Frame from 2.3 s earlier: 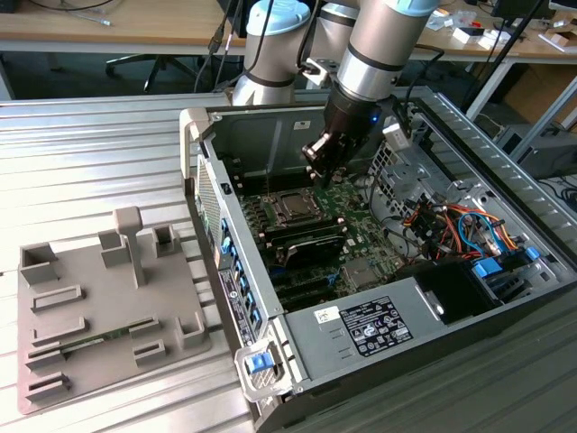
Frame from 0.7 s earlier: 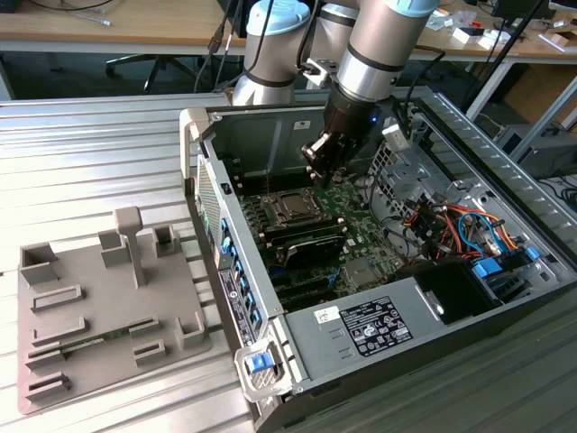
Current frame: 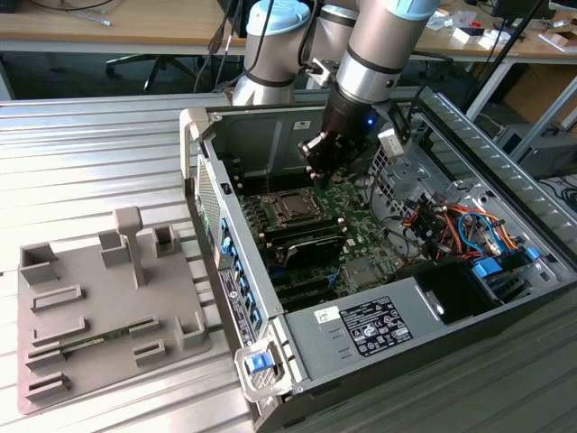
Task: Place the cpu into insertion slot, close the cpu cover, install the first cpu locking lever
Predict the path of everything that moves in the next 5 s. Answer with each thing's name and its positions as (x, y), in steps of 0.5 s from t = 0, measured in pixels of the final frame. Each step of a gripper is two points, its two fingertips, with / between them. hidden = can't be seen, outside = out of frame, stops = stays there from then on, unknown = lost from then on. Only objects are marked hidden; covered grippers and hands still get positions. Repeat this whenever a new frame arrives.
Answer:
gripper: (323, 181)/(322, 181) (322, 181)/(322, 181) (322, 181)/(322, 181) (321, 178)/(320, 178) (316, 170)/(316, 170) (316, 170)/(316, 170) (310, 171)/(310, 171) (303, 174)/(303, 174) (296, 175)/(296, 175) (294, 175)/(294, 175) (291, 176)/(290, 176)

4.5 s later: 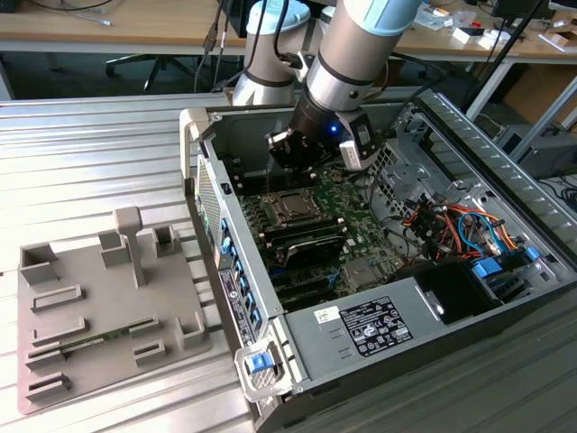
gripper: (294, 175)/(294, 175) (291, 176)/(290, 176) (287, 177)/(287, 177) (286, 177)/(285, 177) (284, 177)/(283, 177) (279, 178)/(279, 178) (277, 179)/(277, 179) (278, 183)/(278, 183) (275, 185)/(275, 186) (270, 183)/(270, 183) (267, 180)/(267, 180)

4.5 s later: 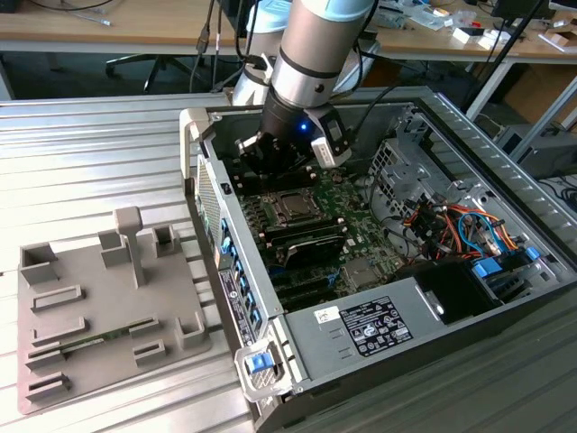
metal CPU locking lever: (268, 185) (268, 185) (268, 185) (268, 185) (268, 185) (271, 185) (275, 185) (279, 185) (282, 185) stops
gripper: (270, 183)/(270, 183) (267, 180)/(267, 180) (265, 177)/(265, 178) (263, 173)/(263, 174) (264, 173)/(264, 173) (268, 173)/(268, 173) (271, 173)/(271, 173) (274, 173)/(274, 173) stops

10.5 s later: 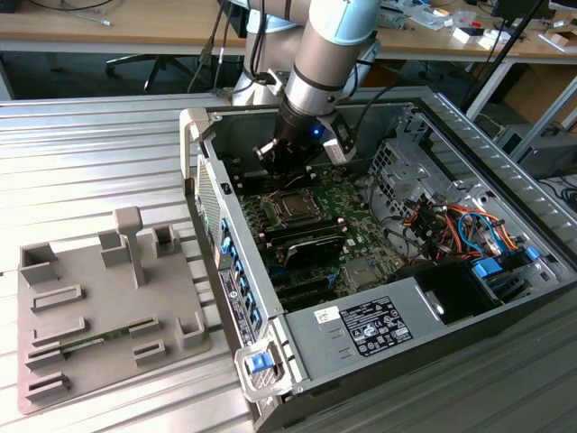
gripper: (281, 181)/(281, 181) (281, 181)/(281, 181) (281, 182)/(281, 182) (283, 182)/(283, 182) (285, 182)/(285, 182) (286, 182)/(286, 183) (290, 182)/(289, 182) (293, 182)/(292, 182) (296, 182)/(296, 182) stops

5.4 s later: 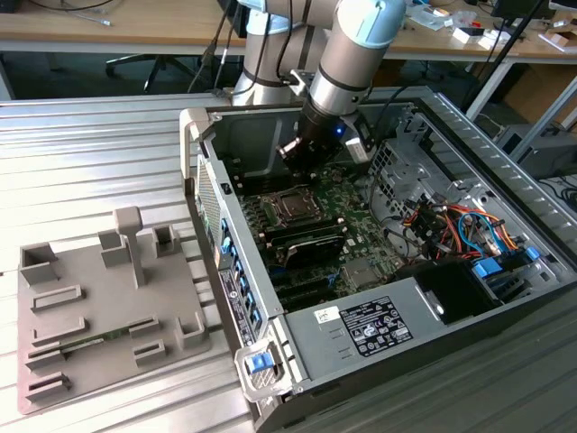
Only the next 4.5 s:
gripper: (300, 178)/(300, 178) (299, 173)/(299, 173) (297, 172)/(297, 172) (288, 173)/(288, 173) (280, 174)/(279, 174) (273, 175)/(272, 176) (274, 178)/(274, 178) (277, 179)/(277, 179) (280, 180)/(280, 180) (283, 180)/(283, 180)

